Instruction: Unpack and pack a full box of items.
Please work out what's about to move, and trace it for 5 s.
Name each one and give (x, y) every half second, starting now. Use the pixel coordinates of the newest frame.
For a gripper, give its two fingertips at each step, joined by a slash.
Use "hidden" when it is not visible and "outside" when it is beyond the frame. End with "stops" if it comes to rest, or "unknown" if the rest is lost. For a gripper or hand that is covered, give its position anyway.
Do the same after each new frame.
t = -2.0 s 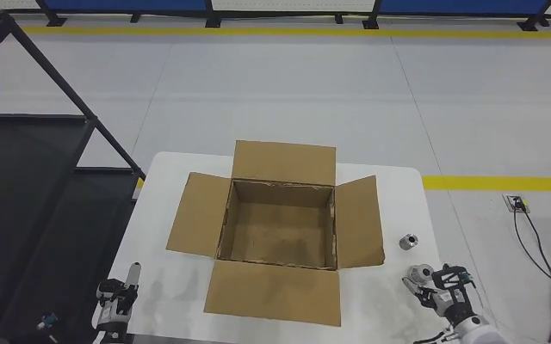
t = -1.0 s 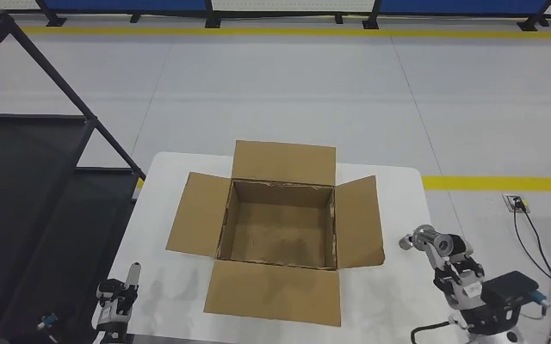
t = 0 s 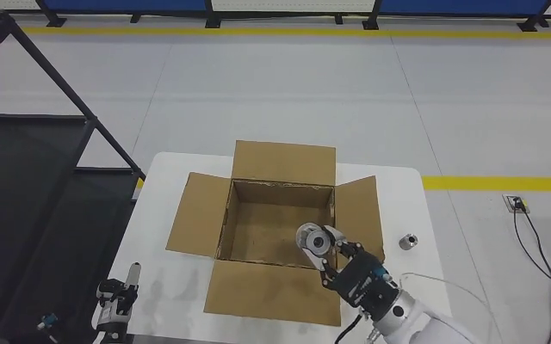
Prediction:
large flanged metal cylinder: (313, 238) hidden hidden hidden hidden hidden (278, 255) stops
small metal cylinder: (408, 242) (408, 242) (408, 242) (408, 242) (408, 242) (408, 242) (408, 242) (408, 226) (408, 208) (379, 193) (265, 197)
robot's right gripper: (305, 244)/(317, 230) (253, 212)/(262, 201) (254, 225)/(266, 211) (243, 236)/(275, 201) (254, 230)/(298, 186) (412, 221)/(473, 226) (393, 240)/(432, 241) (392, 239)/(418, 241) (422, 225)/(428, 226) (369, 191)/(378, 188) (254, 202)/(259, 196)

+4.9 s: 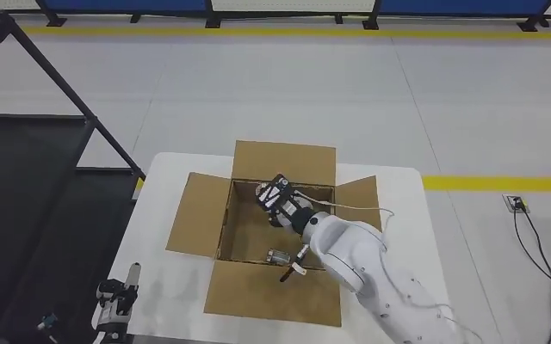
small metal cylinder: (265, 193) (265, 213) (264, 225) stops
robot's left gripper: (109, 283)/(137, 264) (109, 283)/(137, 264) (109, 283)/(137, 264) (109, 283)/(137, 264) (107, 282)/(136, 263) (105, 279)/(133, 258) (108, 277)/(136, 256) (103, 278)/(133, 252) (129, 263)/(165, 242) (131, 261)/(164, 240) (116, 275)/(146, 250)
robot's right gripper: (263, 198)/(269, 192) (262, 227)/(266, 222) (264, 236)/(275, 224) (265, 224)/(265, 223) (246, 241)/(269, 197) (311, 248)/(329, 193) (378, 223)/(384, 190) (370, 206)/(375, 209) (342, 225)/(335, 208) (300, 221)/(299, 212) (284, 221)/(296, 213)

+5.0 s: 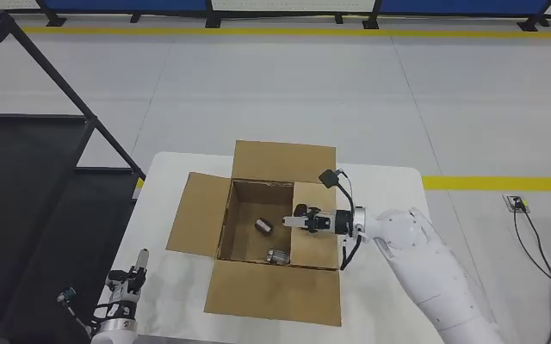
large flanged metal cylinder: (278, 256) (278, 256) (278, 256) (279, 256) (288, 252) (291, 244) (292, 243) (291, 247) (289, 251) stops
robot's left gripper: (116, 275)/(146, 250) (118, 274)/(147, 249) (142, 259)/(178, 241) (168, 262)/(208, 251) (191, 253)/(234, 246) (162, 265)/(201, 251) (155, 264)/(196, 258) (166, 252)/(209, 240) (153, 246)/(191, 221) (141, 242)/(177, 212) (136, 245)/(174, 215)
robot's right gripper: (284, 221)/(296, 213) (318, 201)/(337, 188) (334, 190)/(349, 186) (340, 191)/(353, 185) (344, 193)/(356, 187) (338, 189)/(350, 183) (335, 186)/(347, 180) (340, 190)/(351, 183) (345, 189)/(354, 183) (348, 185)/(355, 180) (350, 186)/(356, 180)

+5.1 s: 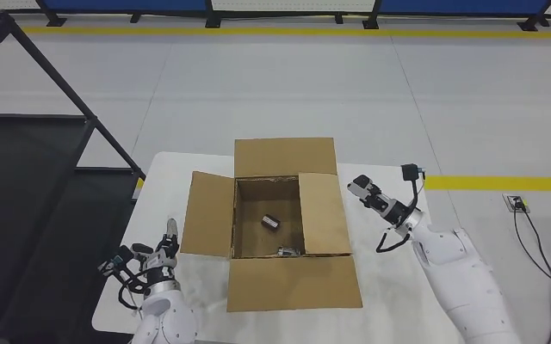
cardboard box: (286, 224) (286, 224) (286, 224) (286, 224) (286, 225) (279, 228) (271, 231) stops
large flanged metal cylinder: (288, 253) (288, 253) (288, 253) (288, 253) (287, 253) (277, 256) (268, 258) stops
small metal cylinder: (270, 223) (270, 223) (270, 223) (270, 223) (268, 223) (263, 225) (257, 227) (251, 231) (248, 233) hidden hidden
clear tape strip: (183, 221) (183, 221) (190, 219) (211, 215) (235, 216) (233, 218) (231, 221) (225, 219) stops
robot's left gripper: (136, 248)/(174, 219) (136, 265)/(176, 238) (146, 263)/(188, 241) (169, 248)/(216, 234) (191, 242)/(240, 233) (195, 242)/(244, 234) (185, 248)/(235, 242) (182, 248)/(232, 244) (118, 254)/(156, 236) (81, 290)/(97, 260) (72, 256)/(111, 238)
robot's right gripper: (349, 186)/(355, 181) (346, 186)/(352, 181) (343, 187)/(349, 181) (340, 190)/(346, 183) (348, 200)/(353, 198) (337, 215)/(343, 212) (325, 239)/(329, 227) (332, 213)/(327, 201) (318, 204)/(309, 198) (275, 189)/(284, 192) (268, 189)/(279, 200)

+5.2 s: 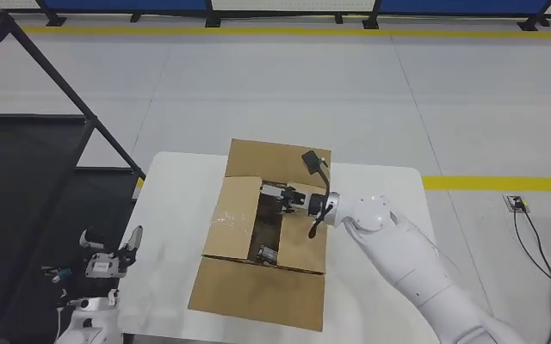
clear tape strip: (224, 218) (224, 218) (224, 218) (224, 218) (224, 218) (224, 218) (223, 217) (222, 216) (221, 214) (217, 213) (212, 211)
robot's left gripper: (89, 230)/(142, 228) (110, 222)/(163, 226) (161, 213)/(203, 237) (179, 211)/(218, 236) (173, 205)/(215, 224) (167, 202)/(212, 217) (167, 203)/(212, 218) (174, 205)/(215, 221) (193, 205)/(210, 212) (196, 209)/(197, 209) (191, 208)/(191, 208)
robot's right gripper: (262, 187)/(274, 201) (259, 187)/(272, 200) (244, 190)/(259, 206) (239, 189)/(254, 206) (239, 188)/(254, 205) (239, 187)/(254, 204) (239, 185)/(249, 200) (243, 191)/(244, 192) stops

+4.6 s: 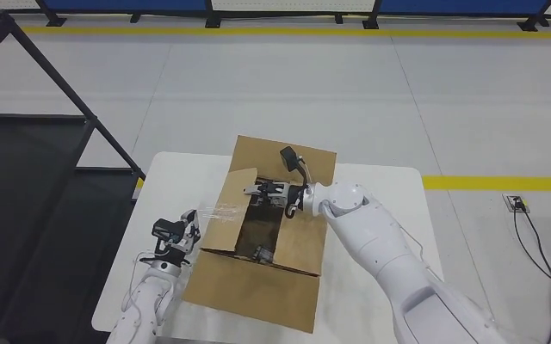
clear tape strip: (216, 212) (211, 211) (205, 210) (196, 211) (187, 212) (182, 214) (174, 213) (171, 214) (181, 216) stops
robot's left gripper: (195, 209)/(195, 209) (189, 207)/(190, 207) (177, 206)/(177, 206) (159, 206)/(159, 206) (150, 208)/(151, 208) (146, 210)/(146, 210) (121, 211)/(163, 214) (121, 210)/(172, 216) (131, 211)/(182, 219) (124, 213)/(176, 220) (117, 214)/(169, 220)
robot's right gripper: (244, 189)/(244, 190) (245, 188)/(245, 189) (246, 187)/(246, 187) (245, 191)/(246, 191) (245, 192)/(246, 192) (246, 194)/(246, 195) (243, 180)/(258, 204) (237, 183)/(255, 203) (232, 185)/(250, 200) (243, 191)/(244, 191) (244, 190)/(244, 190)

